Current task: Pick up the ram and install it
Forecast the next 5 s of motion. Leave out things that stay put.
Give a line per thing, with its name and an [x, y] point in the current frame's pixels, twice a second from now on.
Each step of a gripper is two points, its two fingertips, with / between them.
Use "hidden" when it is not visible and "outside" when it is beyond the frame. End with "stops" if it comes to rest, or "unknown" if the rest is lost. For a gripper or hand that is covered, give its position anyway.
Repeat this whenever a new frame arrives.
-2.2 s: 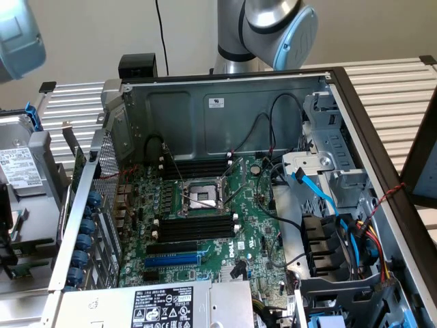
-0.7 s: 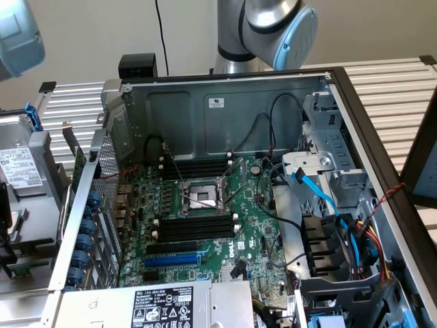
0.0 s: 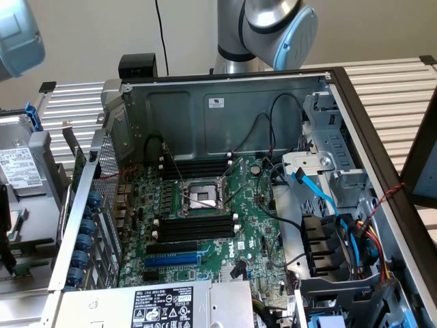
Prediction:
black robot gripper: [11, 269]/[12, 265] [11, 269]/[12, 265] [11, 269]/[12, 265] [11, 269]/[12, 265] [11, 269]/[12, 265] [11, 269]/[12, 265] [11, 269]/[12, 265] [11, 269]/[12, 265] [11, 269]/[12, 265] [8, 266]/[10, 262] [5, 262]/[6, 257]

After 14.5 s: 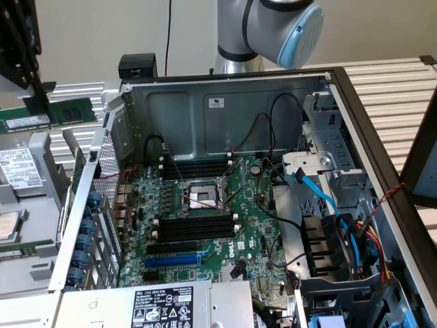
green RAM stick: [42, 116] [53, 114] [64, 112] [75, 110] [85, 108] [92, 107] [100, 106] [109, 104] [117, 102] [125, 100] [133, 98]
black robot gripper: [38, 114]/[41, 111] [50, 112]/[52, 109] [61, 109]/[64, 106] [73, 107]/[75, 104] [83, 105]/[85, 102] [90, 105]/[92, 102] [98, 104]/[100, 101] [106, 102]/[109, 99] [115, 100]/[117, 97] [124, 98]/[125, 95] [132, 96]/[134, 93]

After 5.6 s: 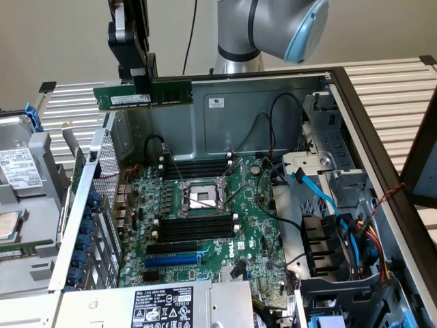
green RAM stick: [143, 96] [150, 97] [158, 103] [165, 109] [173, 114] [178, 120] [183, 126] [188, 132] [193, 138] [194, 146] [194, 155]
black robot gripper: [143, 94]/[144, 91] [149, 95]/[150, 92] [156, 101]/[158, 98] [165, 107]/[166, 104] [173, 112]/[174, 109] [178, 118]/[179, 115] [183, 124]/[184, 121] [188, 131]/[188, 127] [193, 137]/[193, 133] [193, 145]/[194, 142] [193, 154]/[194, 150]

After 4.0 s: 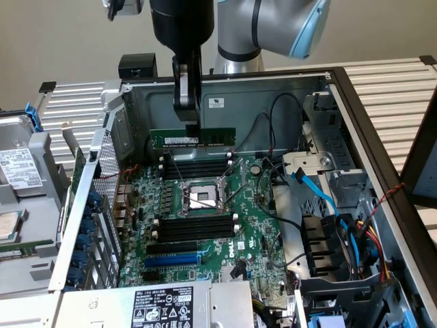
green RAM stick: [193, 138] [194, 146] [194, 155] [195, 163] [195, 164] [195, 164] [195, 165] [195, 169] [195, 176] [192, 183] [187, 188]
black robot gripper: [193, 137]/[193, 133] [193, 145]/[194, 142] [193, 154]/[194, 150] [194, 162]/[195, 159] [194, 163]/[195, 159] [194, 163]/[195, 160] [194, 164]/[195, 160] [194, 169]/[195, 165] [194, 176]/[195, 173] [191, 183]/[192, 179] [187, 189]/[187, 185]

